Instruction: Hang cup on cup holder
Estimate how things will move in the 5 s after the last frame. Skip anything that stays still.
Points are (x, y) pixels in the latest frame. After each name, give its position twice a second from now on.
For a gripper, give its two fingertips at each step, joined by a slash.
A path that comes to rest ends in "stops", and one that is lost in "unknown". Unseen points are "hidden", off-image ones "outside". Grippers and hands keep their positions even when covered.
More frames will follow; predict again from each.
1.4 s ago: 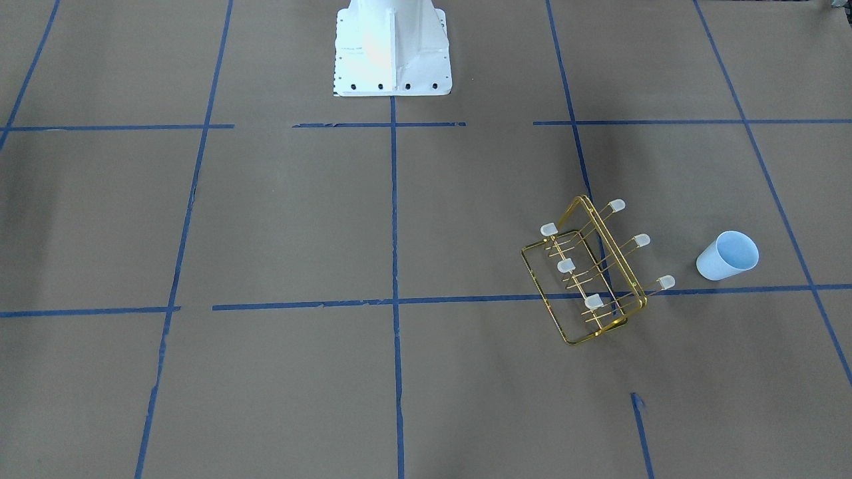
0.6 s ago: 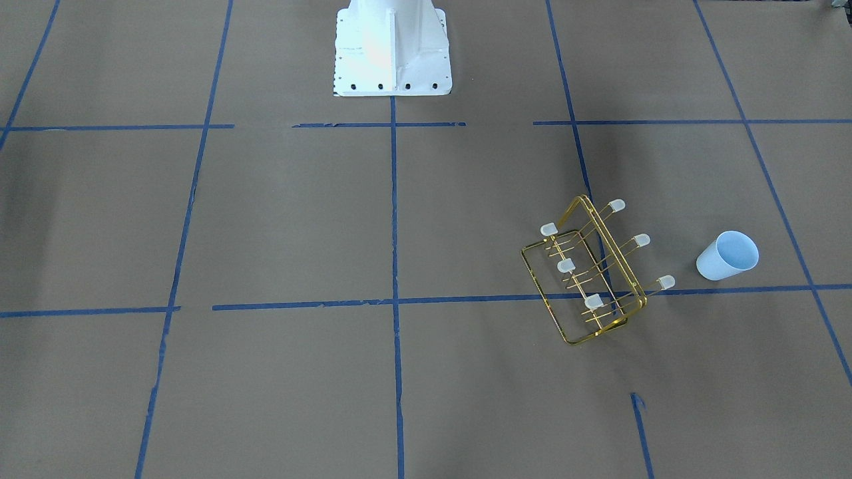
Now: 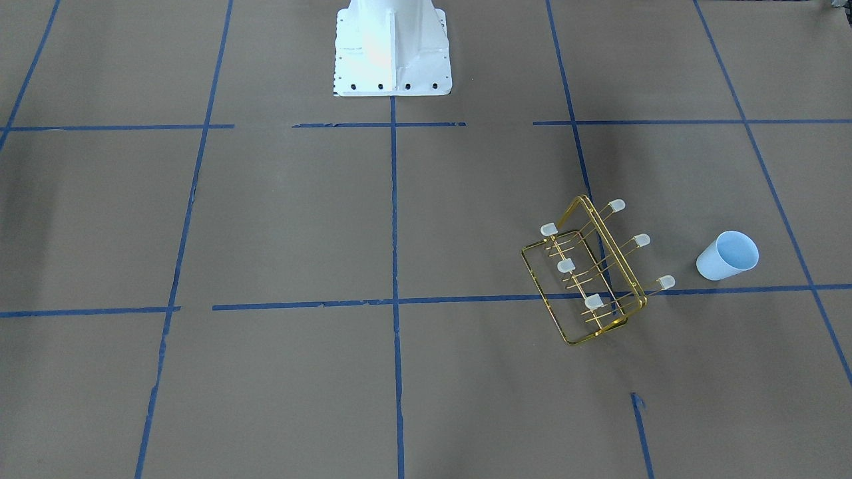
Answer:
robot's left gripper: outside outside outside outside outside outside outside/(798, 209) (782, 210)/(734, 211) (763, 208)/(718, 209) (776, 213)/(730, 216) (770, 223)/(723, 228)

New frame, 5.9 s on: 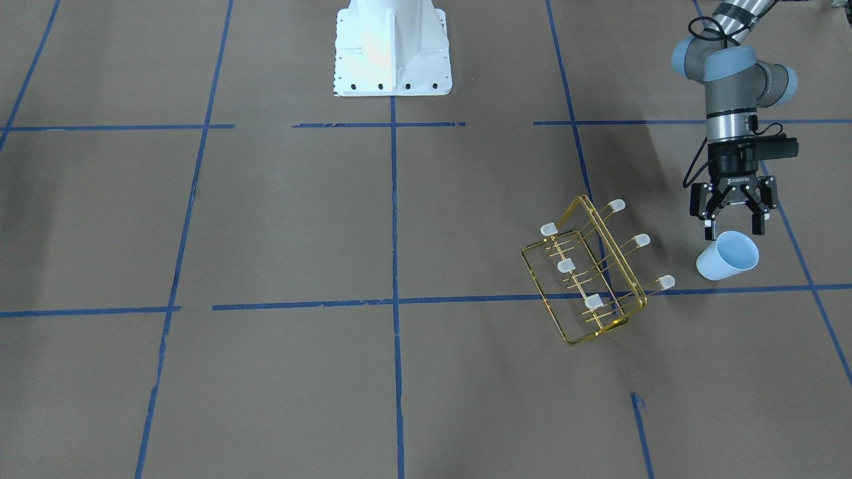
light blue cup: (727, 255) (727, 255) (728, 255) (729, 257) (731, 258) (732, 259) (732, 259) (733, 248) (735, 234) (737, 207) (742, 192)
robot's left gripper: (758, 235)/(713, 240) (748, 244)/(704, 249) (750, 251)/(705, 257) (751, 261)/(707, 268) (746, 268)/(703, 275) (741, 271)/(698, 277) (735, 273)/(700, 279) (732, 275)/(703, 278) (732, 257)/(701, 258) (742, 231)/(702, 231) (766, 217)/(719, 222)

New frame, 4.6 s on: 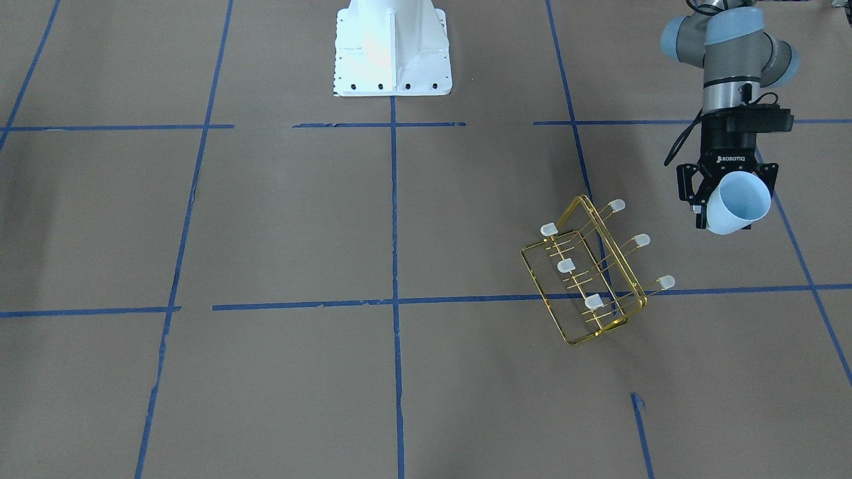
light blue cup: (737, 204) (742, 190) (741, 180) (736, 168) (719, 162) (696, 166) (677, 172) (662, 182) (651, 188) (643, 190) (635, 194)
robot's left gripper: (743, 229)/(703, 229) (769, 215)/(721, 221) (787, 198)/(741, 208) (781, 177)/(751, 193) (758, 157)/(747, 176) (727, 155)/(733, 171) (692, 173)/(704, 185) (678, 181)/(692, 193) (672, 188)/(688, 198) (659, 192)/(676, 202) (647, 194)/(667, 203)

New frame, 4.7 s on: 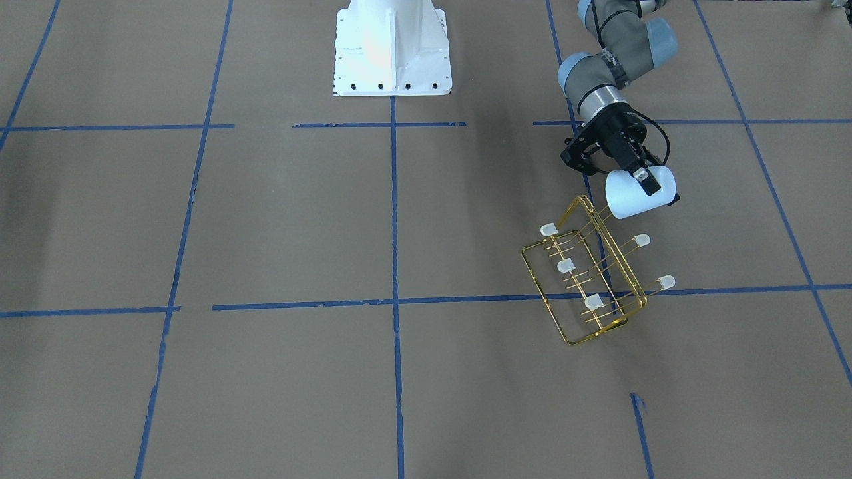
light blue cup: (640, 192) (631, 196) (621, 200) (614, 206) (610, 214) stops
robot's left gripper: (655, 192)/(674, 201) (639, 198)/(659, 206) (630, 204)/(650, 211) (623, 203)/(648, 211) (622, 197)/(651, 208) (654, 177)/(678, 192) (704, 152)/(707, 180) (738, 153)/(700, 188) (732, 165)/(676, 189) (685, 176)/(634, 180) (694, 188)/(643, 183)

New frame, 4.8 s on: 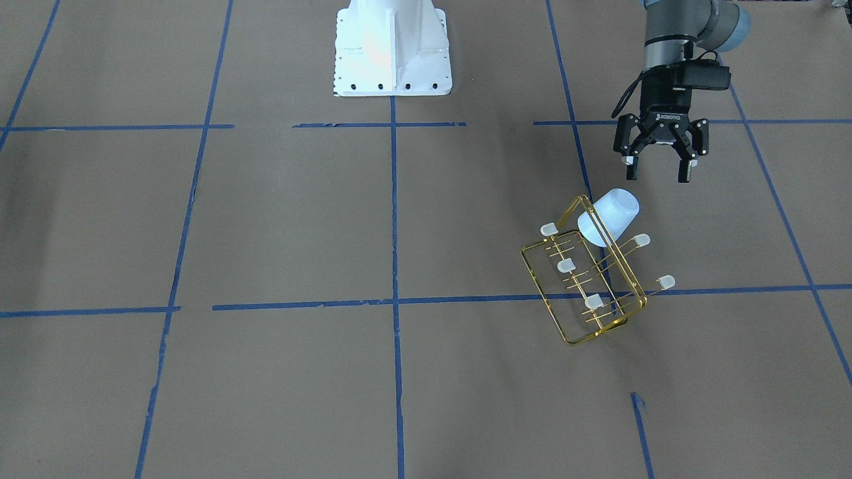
robot's left gripper: (682, 183)/(633, 181) (732, 195)/(674, 186) (820, 205)/(752, 195) outside/(832, 184) outside outside stops

